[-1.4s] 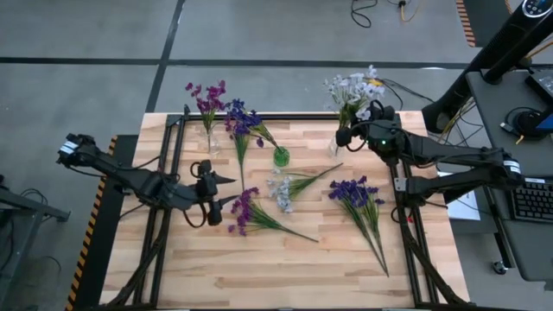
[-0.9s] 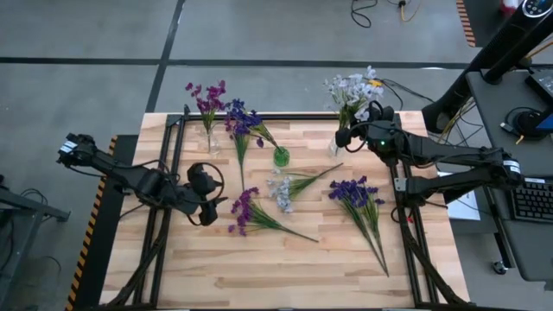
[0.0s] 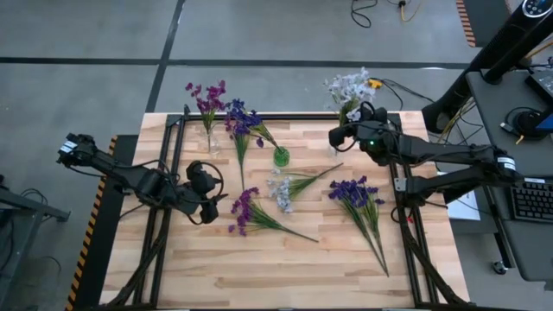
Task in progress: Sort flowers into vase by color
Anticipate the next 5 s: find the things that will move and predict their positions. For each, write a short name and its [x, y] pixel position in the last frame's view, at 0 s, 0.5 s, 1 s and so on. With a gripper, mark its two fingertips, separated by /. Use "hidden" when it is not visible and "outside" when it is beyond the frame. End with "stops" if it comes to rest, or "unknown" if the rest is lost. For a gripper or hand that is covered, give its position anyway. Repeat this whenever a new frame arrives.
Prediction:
white flower bunch: [352, 101] [349, 103] [347, 104] [343, 106] [337, 109] stops
robot's left gripper: [224, 182]/[227, 194] [223, 182]/[227, 194] [224, 182]/[228, 194] [224, 182]/[228, 194] [230, 186]/[233, 198] [238, 205]/[240, 217] [226, 226]/[228, 238] [223, 227]/[225, 239] [226, 221]/[228, 233] [224, 212]/[227, 224] [224, 209]/[226, 222]
robot's right gripper: [343, 111]/[343, 111] [342, 111]/[343, 111] [340, 113]/[345, 110] [344, 117]/[355, 113] [344, 126]/[355, 122] [331, 165]/[339, 159] [342, 189]/[349, 183] [340, 202]/[348, 195] [329, 202]/[335, 193] [315, 198]/[317, 186] [297, 200]/[297, 188]

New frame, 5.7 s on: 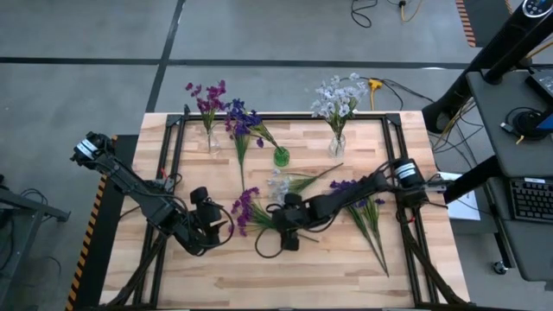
magenta flower bunch: [258, 216] [258, 216] [258, 215] [259, 208] [261, 197] [246, 206] [227, 220] [221, 221] [217, 218] [206, 198] [191, 156]
robot's left gripper: [224, 208]/[227, 221] [223, 211]/[226, 223] [225, 203]/[229, 216] [221, 207]/[224, 220] [223, 213]/[227, 227] [232, 216]/[237, 230] [242, 214]/[248, 228] [244, 210]/[248, 220] [245, 212]/[245, 213] [232, 190]/[232, 191] [206, 141]/[206, 142]
robot's right gripper: [279, 231]/[280, 219] [281, 232]/[283, 223] [283, 226]/[283, 226] [286, 216]/[286, 216] [284, 207]/[284, 207] [268, 209]/[268, 209] [248, 223]/[248, 223] [244, 223]/[244, 223] [245, 223]/[243, 216] [255, 217]/[253, 202] [264, 207]/[263, 192]

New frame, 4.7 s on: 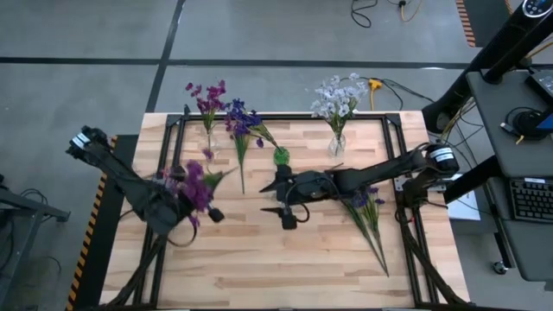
magenta flower bunch: [200, 185] [185, 136] [180, 111] [183, 109] [185, 112] [186, 117] [185, 121] [186, 124] [187, 127] stops
robot's left gripper: [224, 173]/[224, 174] [200, 127]/[201, 127] [193, 112]/[193, 112] [197, 114]/[198, 115] [196, 115]/[200, 118] [189, 118]/[202, 126] [182, 127]/[197, 138] [179, 132]/[193, 142] [163, 139]/[178, 148] [174, 125]/[185, 135] [175, 125]/[185, 136]
robot's right gripper: [261, 209]/[260, 193] [264, 207]/[263, 192] [264, 207]/[263, 192] [264, 207]/[263, 192] [264, 208]/[263, 192] [265, 208]/[264, 192] [266, 208]/[266, 192] [267, 209]/[267, 192] [289, 208]/[290, 193] [311, 206]/[311, 191] [342, 208]/[349, 196]

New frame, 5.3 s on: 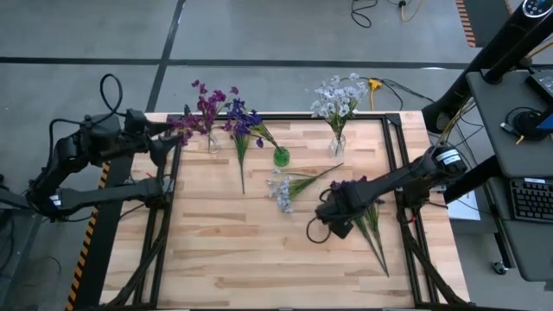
dark purple flower bunch: [353, 210] [351, 211] [348, 212] [337, 209] [323, 205] [311, 191] [300, 161] [298, 130] [303, 112] [298, 116] [295, 118]
robot's right gripper: [348, 221]/[358, 210] [352, 230]/[362, 219] [347, 230]/[356, 221] [346, 229]/[349, 225] [336, 228]/[337, 227] [311, 204]/[311, 204] [279, 171]/[280, 170] [292, 133]/[292, 132] [295, 123]/[295, 122] [290, 128]/[290, 127] [289, 126]/[289, 125]

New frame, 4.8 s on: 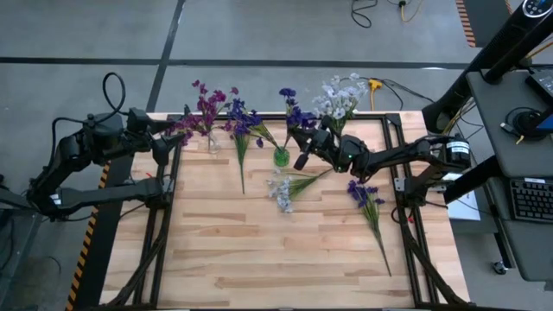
dark purple flower bunch: [296, 117] [294, 119] [293, 120] [294, 125] [296, 131] [296, 136] [296, 141] [293, 143] [289, 142] stops
robot's left gripper: [176, 123]/[186, 135] [176, 123]/[186, 135] [176, 123]/[186, 135] [176, 123]/[186, 135] [176, 123]/[186, 135] [176, 123]/[186, 135] [176, 123]/[186, 135] [174, 121]/[185, 132] [179, 110]/[190, 124] [181, 104]/[192, 120] [179, 104]/[190, 120]
robot's right gripper: [289, 128]/[289, 127] [287, 128]/[287, 127] [286, 129]/[286, 128] [285, 131]/[287, 128] [283, 133]/[288, 126] [282, 137]/[289, 127] [281, 141]/[290, 127] [278, 145]/[287, 129] [275, 145]/[284, 129] [276, 143]/[285, 125] [278, 140]/[287, 121]

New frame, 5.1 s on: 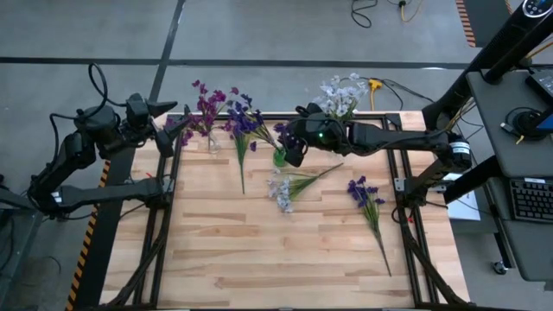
robot's left gripper: [179, 104]/[190, 120] [180, 104]/[191, 120] [192, 112]/[200, 129] [188, 105]/[197, 124] [190, 159]/[199, 174] [186, 206]/[187, 226] [206, 225]/[205, 246] [219, 219]/[217, 240] stops
robot's right gripper: [278, 139]/[288, 121] [278, 129]/[288, 109] [293, 122]/[304, 100] [311, 139]/[320, 119] [338, 164]/[349, 148] [337, 190]/[344, 172] [316, 195]/[318, 177] [309, 191]/[310, 174] [305, 185]/[307, 170] [303, 187]/[306, 172] [304, 186]/[305, 176]

